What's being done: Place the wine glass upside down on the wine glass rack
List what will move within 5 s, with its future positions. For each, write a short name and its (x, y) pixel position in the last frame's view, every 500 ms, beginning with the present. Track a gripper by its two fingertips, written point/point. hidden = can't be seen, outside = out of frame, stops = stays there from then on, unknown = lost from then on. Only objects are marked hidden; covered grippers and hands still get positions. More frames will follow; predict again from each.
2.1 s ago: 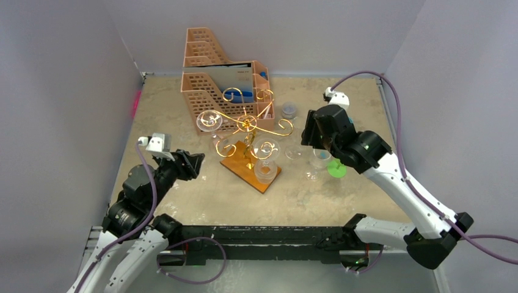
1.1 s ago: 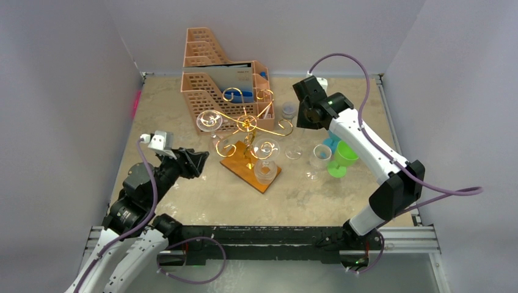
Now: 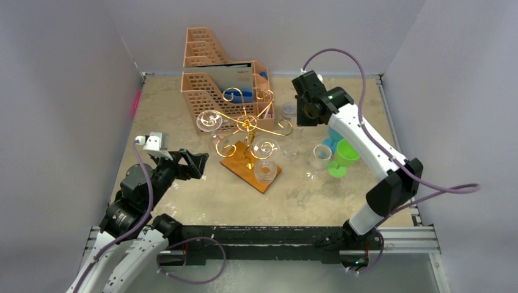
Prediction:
clear champagne flute: (293, 136) (300, 126) (308, 125) (314, 111) (315, 94) (312, 78) (307, 79) (296, 79) (284, 77) (257, 73) (226, 112)
robot's left gripper: (185, 151)/(207, 154) (179, 149)/(201, 155) (196, 140)/(212, 156) (235, 112)/(241, 123) (256, 91)/(260, 83) (285, 76)/(288, 60) (290, 72)/(293, 62) (291, 70)/(292, 65) (280, 61)/(280, 60) (256, 49)/(257, 48) (238, 85)/(239, 86)
robot's right gripper: (304, 123)/(304, 123) (313, 119)/(313, 119) (321, 121)/(321, 121) (337, 112)/(337, 112) (347, 97)/(347, 97) (343, 89)/(343, 89) (339, 89)/(339, 89) (327, 91)/(327, 91) (317, 91)/(322, 89) (318, 103)/(333, 97) (320, 110)/(335, 104)

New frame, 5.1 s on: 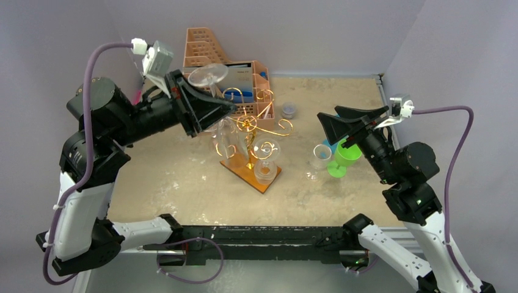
clear champagne flute: (222, 117) (209, 172) (213, 190) (227, 189) (227, 184) (229, 184) (233, 180) (231, 180) (226, 183) (227, 181) (227, 177)
robot's left gripper: (234, 104)/(235, 105) (220, 168)/(221, 170) (229, 188)/(229, 190) (241, 183)/(241, 185) (239, 177)/(240, 179) (242, 173)/(243, 175) (244, 172)/(244, 173) (241, 172)/(242, 174) (237, 174)/(238, 176) (239, 173)/(239, 174) (237, 169)/(238, 171)
robot's right gripper: (319, 111)/(334, 105) (320, 117)/(336, 111) (320, 118)/(336, 113) (320, 118)/(336, 114) (316, 121)/(332, 115) (280, 137)/(288, 125) (262, 145)/(266, 137) (237, 157)/(244, 149) (230, 154)/(238, 149) (229, 157)/(234, 155) (228, 155)/(228, 155)

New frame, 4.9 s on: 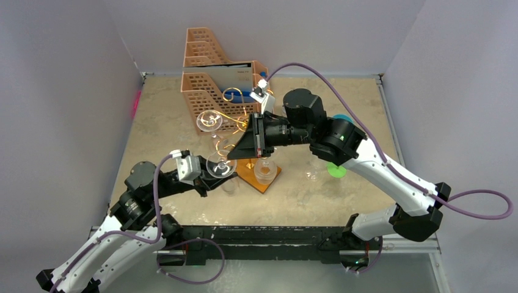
clear champagne flute: (227, 178) (229, 172) (228, 165) (232, 177) (236, 178) (236, 172) (235, 169) (234, 166) (232, 165) (229, 169) (231, 170)
robot's left gripper: (237, 170)/(238, 172) (232, 161)/(235, 168) (236, 164)/(237, 166) (237, 173)/(237, 175) (246, 168)/(247, 170) (245, 163)/(246, 164) (241, 158)/(242, 159) (241, 153)/(242, 155) (234, 151)/(235, 152) (229, 156)/(230, 157) (240, 159)/(241, 161)
robot's right gripper: (229, 156)/(229, 156) (233, 151)/(233, 151) (231, 149)/(231, 149) (242, 139)/(250, 142) (261, 129)/(271, 129) stops

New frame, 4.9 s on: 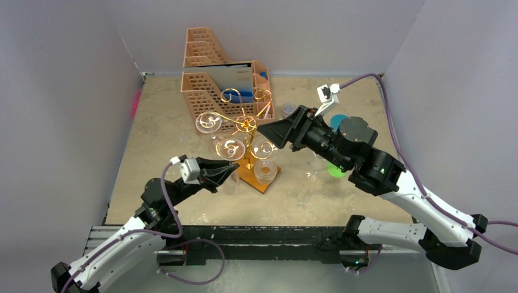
blue plastic wine glass: (337, 133) (337, 133) (337, 133) (337, 133) (337, 133) (337, 133) (337, 133) (336, 129) (338, 102) (331, 76) (309, 61)
robot's left gripper: (237, 161)/(238, 163) (239, 157)/(242, 161) (228, 155)/(235, 165) (201, 153)/(212, 161) (168, 139)/(189, 144) (177, 132)/(197, 137) (188, 128)/(207, 139) (190, 127)/(208, 138) (202, 118)/(218, 125) (233, 94)/(249, 96) (252, 69)/(260, 62)
robot's right gripper: (259, 126)/(271, 126) (261, 128)/(273, 127) (269, 127)/(283, 127) (307, 129)/(328, 129) (327, 122)/(349, 121) (324, 123)/(338, 123) (325, 124)/(331, 124) (328, 124)/(328, 124) (330, 104)/(330, 104) (338, 89)/(338, 89) (323, 78)/(323, 78)

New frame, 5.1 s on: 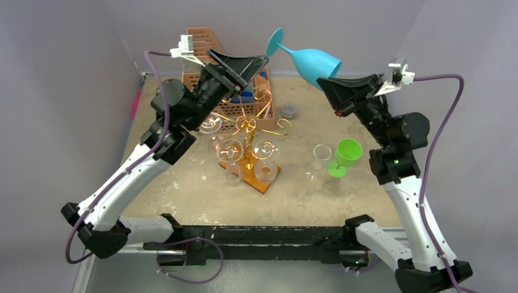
blue plastic wine glass: (306, 60) (299, 57) (296, 53) (295, 52) (292, 51) (296, 55) (294, 77) (297, 93) (303, 110) (306, 117) (308, 118)
robot's left gripper: (258, 66)/(266, 57) (276, 53)/(280, 48) (274, 40)/(277, 35) (276, 43)/(281, 38) (279, 36)/(279, 35) (282, 39)/(283, 39) (282, 53)/(283, 53) (304, 89)/(304, 90) (308, 106)/(308, 108) (315, 111)/(315, 113) (315, 113)/(315, 114)
robot's right gripper: (320, 77)/(320, 77) (315, 75)/(315, 75) (315, 71)/(315, 71) (313, 70)/(313, 70) (310, 73)/(310, 73) (306, 87)/(313, 77) (316, 113)/(330, 103) (329, 110)/(339, 104) (326, 97)/(328, 96) (320, 101)/(321, 103) (318, 106)/(318, 106)

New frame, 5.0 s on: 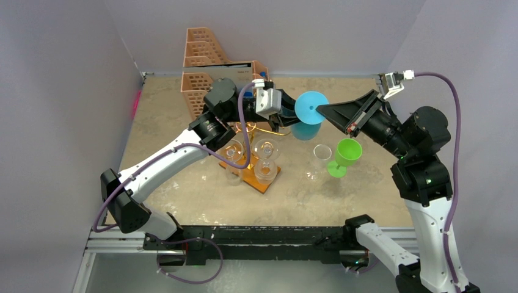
blue plastic wine glass: (308, 118) (313, 113) (308, 107) (288, 106) (274, 120) (274, 130) (282, 136) (282, 137) stops
robot's left gripper: (315, 113)/(315, 115) (311, 105)/(313, 120) (279, 95)/(290, 109) (240, 107)/(255, 117) (225, 116)/(240, 128) (222, 118)/(236, 130) (218, 118)/(233, 129) (219, 118)/(233, 128) (218, 116)/(233, 126) (214, 120)/(230, 131) (203, 125)/(222, 138)
robot's right gripper: (319, 105)/(319, 105) (323, 102)/(323, 102) (309, 92)/(309, 92) (291, 93)/(291, 93) (278, 108)/(278, 108) (280, 116)/(280, 116) (286, 120)/(286, 120) (294, 119)/(294, 119) (293, 117)/(294, 118) (295, 118)/(302, 125) (317, 136)/(328, 141)

